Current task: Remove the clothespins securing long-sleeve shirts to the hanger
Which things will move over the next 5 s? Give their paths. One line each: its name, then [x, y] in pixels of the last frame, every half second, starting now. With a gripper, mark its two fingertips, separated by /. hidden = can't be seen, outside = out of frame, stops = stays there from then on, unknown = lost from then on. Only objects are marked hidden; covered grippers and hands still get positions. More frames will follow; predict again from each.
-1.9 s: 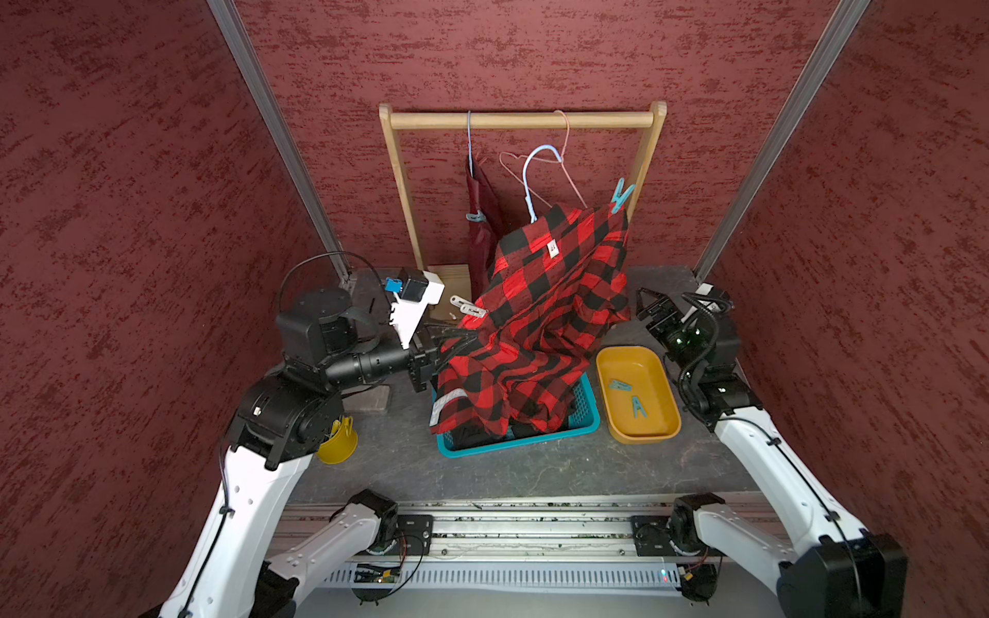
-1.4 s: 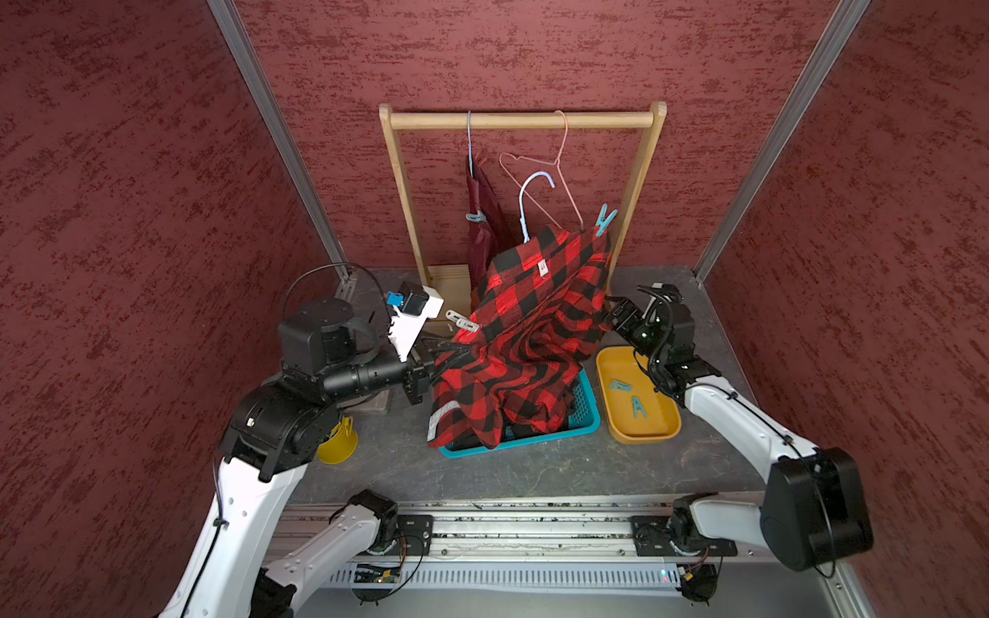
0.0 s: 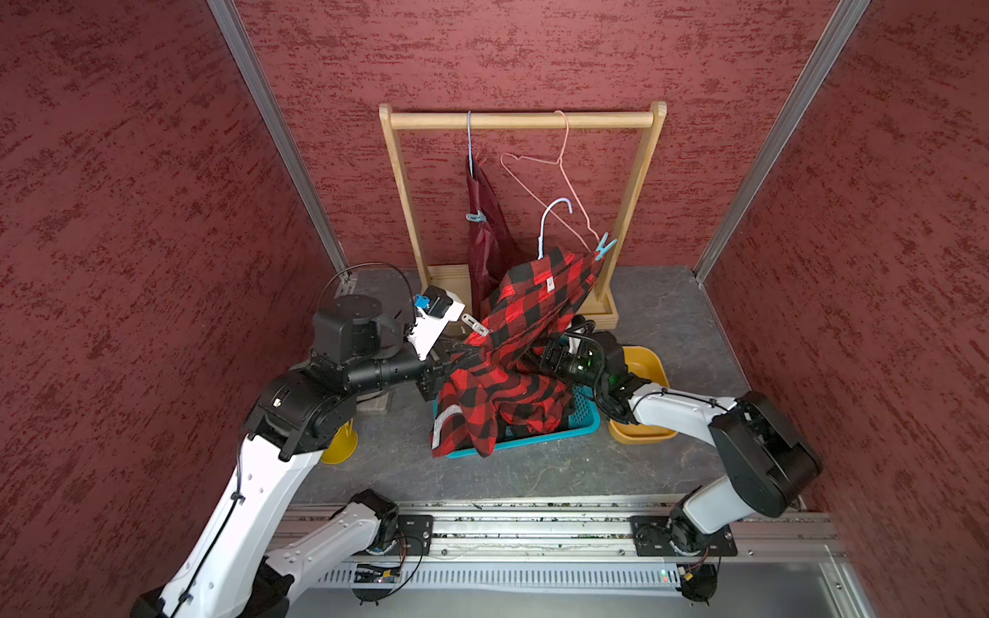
pale blue hanger: [544, 269] [550, 266] [552, 265] [553, 263] [554, 261] [553, 259] [541, 260] [529, 279] [524, 288] [517, 291] [513, 297]
teal clothespin: [603, 246] [604, 243] [604, 241] [605, 241] [606, 240] [605, 238] [590, 234] [577, 250] [572, 257] [565, 259] [559, 264]
white clothespin: [474, 324] [486, 314] [490, 311] [490, 310] [490, 308] [488, 307] [480, 312] [470, 331] [465, 341] [458, 347] [454, 352]
robot's left gripper: [477, 347]/[478, 349] [490, 334]/[491, 335] [489, 329]/[490, 331] [492, 329]/[493, 330] [494, 329]/[494, 330] [490, 325]/[491, 326] [482, 333]/[484, 335] [473, 350]/[474, 352] [468, 359]/[469, 361] [460, 365]/[462, 366] [457, 371]/[458, 373]
robot's right gripper: [522, 347]/[537, 358] [540, 335]/[558, 346] [536, 346]/[562, 348] [476, 399]/[507, 383] [464, 406]/[483, 393] [479, 373]/[480, 373] [485, 355]/[487, 355] [475, 379]/[508, 371] [497, 379]/[532, 366] [577, 332]/[606, 343] [566, 327]/[580, 334]

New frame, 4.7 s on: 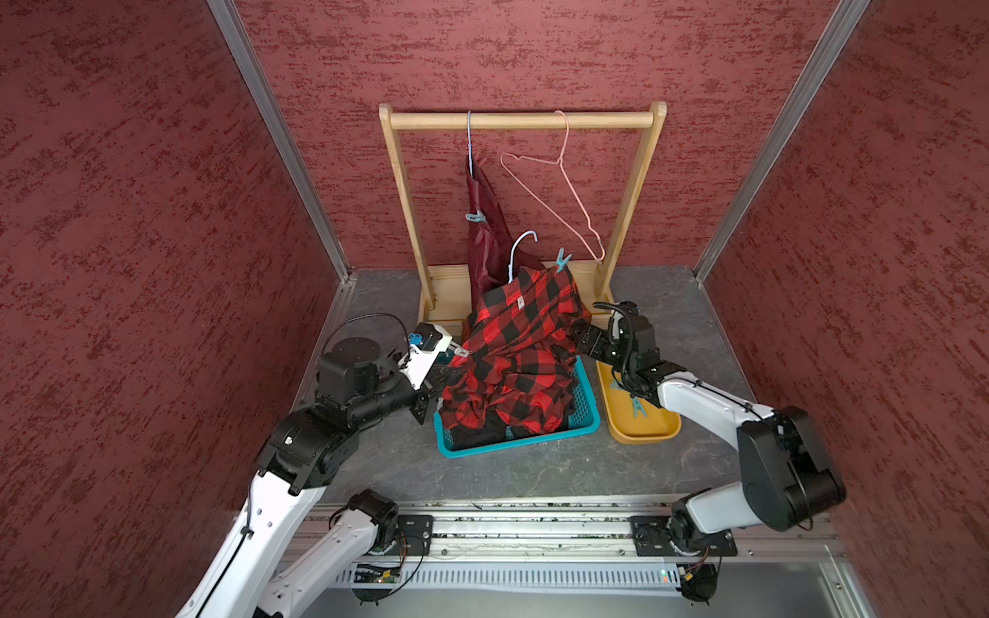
red and black plaid shirt: [518, 355] [514, 358] [511, 357] [508, 365] [508, 377] [510, 387] [521, 388] stops
pale blue hanger: [515, 292] [511, 296] [506, 296] [506, 308] [514, 325] [525, 340] [542, 354] [562, 371] [568, 388] [569, 401] [569, 402]
teal clothespin: [562, 260] [557, 263] [549, 262] [552, 280] [558, 302] [564, 321] [574, 327] [589, 331] [596, 339] stops
white clothespin: [456, 349] [453, 352] [447, 353] [445, 366] [456, 374] [472, 382] [492, 395] [517, 414] [524, 428] [523, 436] [521, 439]
robot's left gripper: [459, 368]/[460, 369] [456, 373]/[457, 374] [450, 371]/[451, 372] [443, 383]/[444, 384] [456, 394]/[457, 396] [464, 402]/[465, 404] [478, 409]/[479, 411] [499, 422]/[500, 423] [507, 427]/[508, 432] [502, 411]/[511, 439] [487, 402]/[506, 445]
robot's right gripper: [573, 331]/[600, 342] [569, 323]/[573, 324] [564, 313]/[565, 313] [537, 357]/[537, 357] [533, 379]/[534, 379] [538, 352]/[556, 360] [587, 330]/[606, 345] [601, 325]/[619, 344] stops

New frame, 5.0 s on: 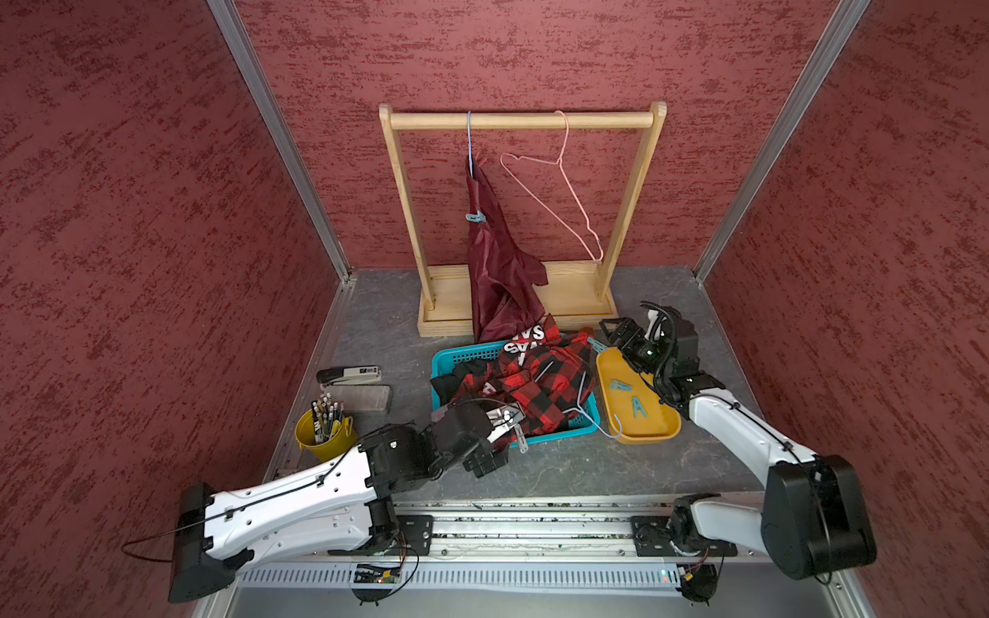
robot's left gripper: [486, 401]/[506, 444] [493, 375]/[518, 407] [540, 354]/[563, 380] [541, 364]/[548, 369] [538, 373]/[543, 377] stops
robot's right gripper: [602, 321]/[618, 342] [603, 327]/[620, 347] [601, 328]/[617, 348] [598, 330]/[615, 350] [591, 327]/[608, 348] [585, 330]/[596, 349] [589, 330]/[596, 343] stops

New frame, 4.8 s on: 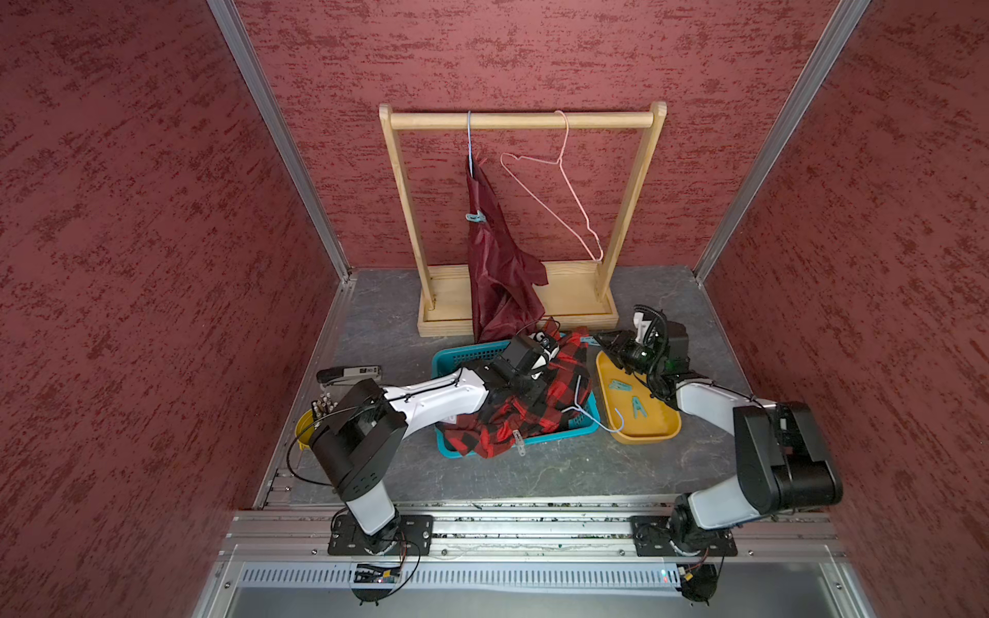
teal clothespin: [590, 340] [590, 341] [603, 351] [616, 360] [625, 369] [626, 375] [632, 371] stops
robot's left gripper: [538, 378]/[542, 382] [538, 378]/[542, 382] [537, 380]/[541, 383] [529, 377]/[549, 394] [526, 362]/[558, 386] [512, 360]/[549, 382] [480, 433]/[516, 441] [497, 482]/[526, 474] [510, 471]/[531, 455] [526, 463]/[540, 447] [529, 457]/[538, 443]
robot's right gripper: [596, 334]/[599, 341] [597, 338]/[599, 341] [613, 330]/[614, 332] [633, 353]/[634, 356] [628, 367]/[632, 374] [624, 368]/[633, 383] [638, 345]/[651, 369] [617, 346]/[635, 367] [612, 348]/[630, 368] [606, 348]/[623, 366] [603, 347]/[619, 365]

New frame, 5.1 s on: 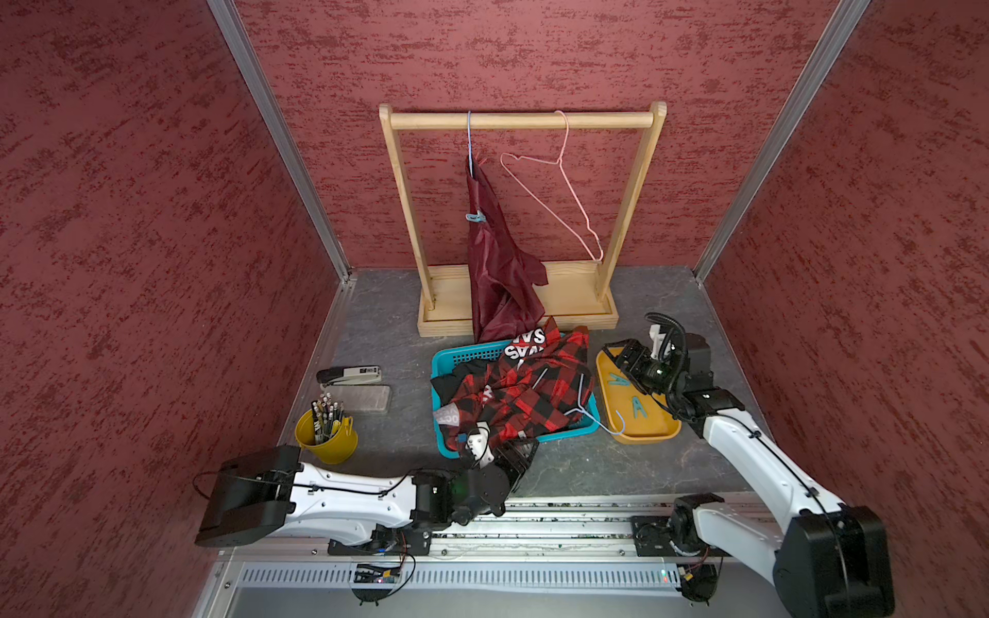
white clothespin: [522, 442] [521, 442] [520, 442] [516, 443] [516, 440] [520, 434] [524, 432] [530, 430] [532, 428] [539, 399] [528, 373]
robot's left gripper: [529, 456]/[537, 442] [530, 451]/[535, 442] [526, 451]/[529, 446] [521, 459]/[524, 454] [524, 456]/[527, 452] [527, 446]/[530, 442] [529, 450]/[532, 446] [532, 446]/[535, 442] [530, 447]/[533, 443] [536, 417]/[540, 415] [515, 386]/[519, 388]
robot's right gripper: [602, 347]/[619, 366] [601, 349]/[617, 367] [601, 349]/[617, 368] [600, 350]/[616, 369] [599, 352]/[615, 370] [597, 351]/[614, 369] [596, 347]/[614, 364] [587, 347]/[606, 363] [581, 341]/[600, 358] [573, 330]/[593, 346] [559, 340]/[578, 353]

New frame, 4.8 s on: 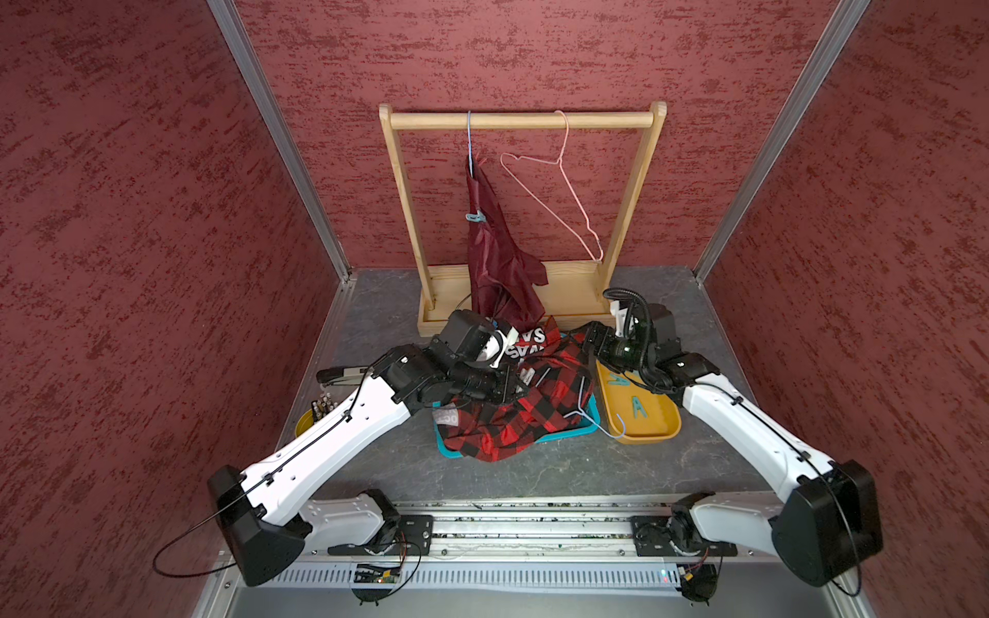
white clothespin: [527, 377] [529, 366] [532, 365] [536, 363] [536, 362] [537, 357] [566, 352] [611, 365] [617, 384] [623, 403] [623, 405]
robot's left gripper: [523, 391]/[527, 392] [517, 381]/[522, 384] [520, 378]/[525, 380] [524, 378]/[528, 380] [522, 377]/[531, 381] [502, 365]/[540, 384] [478, 373]/[516, 390] [513, 403]/[544, 433] [521, 413]/[544, 440] [523, 421]/[543, 447] [517, 429]/[530, 447]
robot's right gripper: [567, 335]/[588, 350] [537, 353]/[552, 362] [517, 360]/[529, 367] [518, 359]/[523, 362] [518, 359]/[521, 360] [517, 357]/[520, 359] [558, 333]/[561, 335] [630, 362]/[632, 366] [632, 382]/[637, 389] [630, 372]/[640, 386] [631, 365]/[641, 379]

